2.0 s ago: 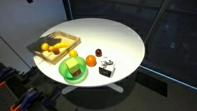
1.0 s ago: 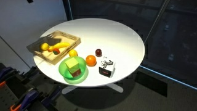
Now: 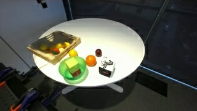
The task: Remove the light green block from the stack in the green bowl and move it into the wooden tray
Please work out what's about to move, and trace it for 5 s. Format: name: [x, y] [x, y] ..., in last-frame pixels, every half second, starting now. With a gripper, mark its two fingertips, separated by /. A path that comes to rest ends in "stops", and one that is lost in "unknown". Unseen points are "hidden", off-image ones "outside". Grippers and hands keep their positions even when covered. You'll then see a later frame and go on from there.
gripper: [45, 8]/[40, 4] [44, 14]/[41, 9] [53, 20]/[50, 14] [62, 30]/[59, 22] [62, 31]/[59, 24] [62, 34]/[59, 26] [64, 43]/[59, 35] [68, 53]/[63, 43] [70, 63]/[66, 52] [72, 67]/[66, 56] [74, 67]/[66, 57]

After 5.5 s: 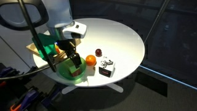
light green block: [72, 65] [72, 65] [74, 67] [74, 66] [72, 56] [70, 44] [69, 33] [65, 29] stops
gripper: [77, 67]/[70, 58] [78, 69]/[70, 59] [77, 68]/[73, 63] [78, 67]/[74, 61] [75, 59]/[72, 53] [73, 46]/[71, 41] [72, 34]/[69, 30] [68, 30]/[65, 27] [68, 29]/[64, 27] [70, 28]/[65, 26] [70, 28]/[66, 26]

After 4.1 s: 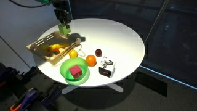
light green block: [64, 29] [65, 29] [66, 28] [63, 29] [59, 30] [57, 33] [56, 37] [59, 40] stops
gripper: [68, 29]/[64, 27] [70, 28]/[66, 26] [70, 28]/[66, 26] [67, 28]/[62, 27] [62, 30]/[57, 29] [58, 34]/[54, 33] [59, 36]/[54, 35] [60, 36]/[53, 35] [60, 36]/[52, 34] [56, 34]/[49, 31] [54, 31]/[47, 28]

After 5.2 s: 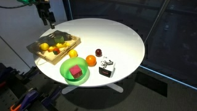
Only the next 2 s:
gripper: [53, 29]/[46, 26] [52, 22]/[44, 19] [47, 17]/[40, 15] [38, 15]/[31, 12] [35, 13]/[26, 10]

